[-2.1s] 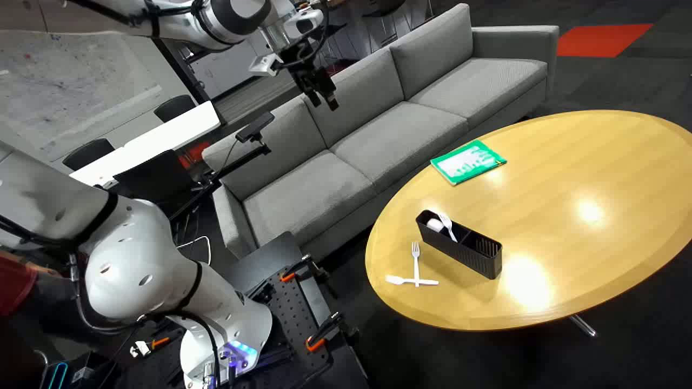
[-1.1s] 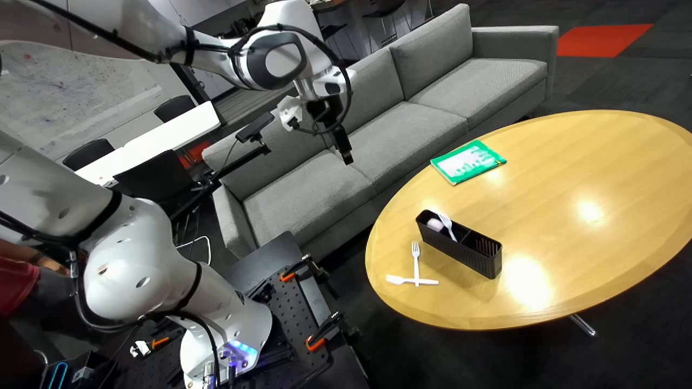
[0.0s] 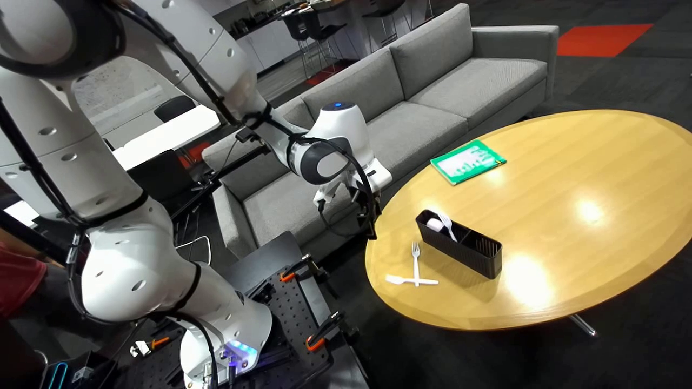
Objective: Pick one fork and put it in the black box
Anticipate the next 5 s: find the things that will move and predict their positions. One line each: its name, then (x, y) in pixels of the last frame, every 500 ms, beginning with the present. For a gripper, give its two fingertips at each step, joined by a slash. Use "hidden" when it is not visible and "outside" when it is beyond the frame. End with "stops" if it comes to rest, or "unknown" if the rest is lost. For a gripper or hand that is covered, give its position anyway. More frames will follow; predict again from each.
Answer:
white plastic fork: (412, 281) (412, 281) (412, 281) (412, 281) (412, 281) (412, 281) (411, 276) (403, 270) (398, 240) (404, 230) (412, 223)
gripper: (375, 238)/(379, 215) (379, 245)/(383, 221) (377, 266)/(383, 242) (390, 283)/(396, 259) (399, 289)/(405, 265) (402, 290)/(407, 272) (406, 279)/(407, 275) (399, 272)/(400, 269) (392, 242)/(393, 239) (396, 220)/(397, 217) (403, 220)/(404, 217)

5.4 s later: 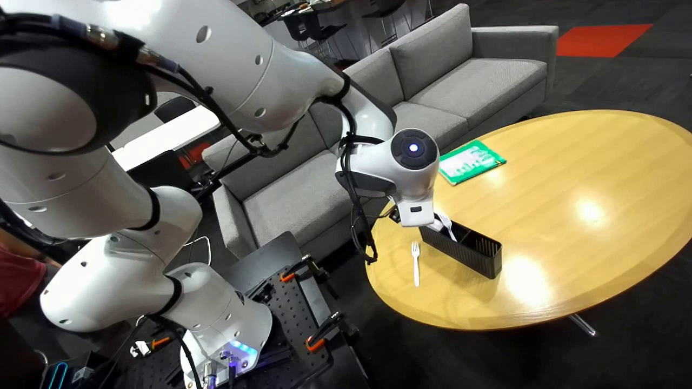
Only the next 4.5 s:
white plastic fork: (417, 217) hidden hidden hidden (444, 213) (448, 222) hidden hidden (450, 229) (450, 229)
gripper: (408, 213)/(411, 210) (415, 192)/(418, 189) (419, 189)/(422, 186) (430, 198)/(433, 197) (440, 207)/(444, 205) (444, 216)/(448, 215) (438, 220)/(457, 213) (437, 215)/(467, 201) (423, 205)/(450, 184) (412, 196)/(437, 172)

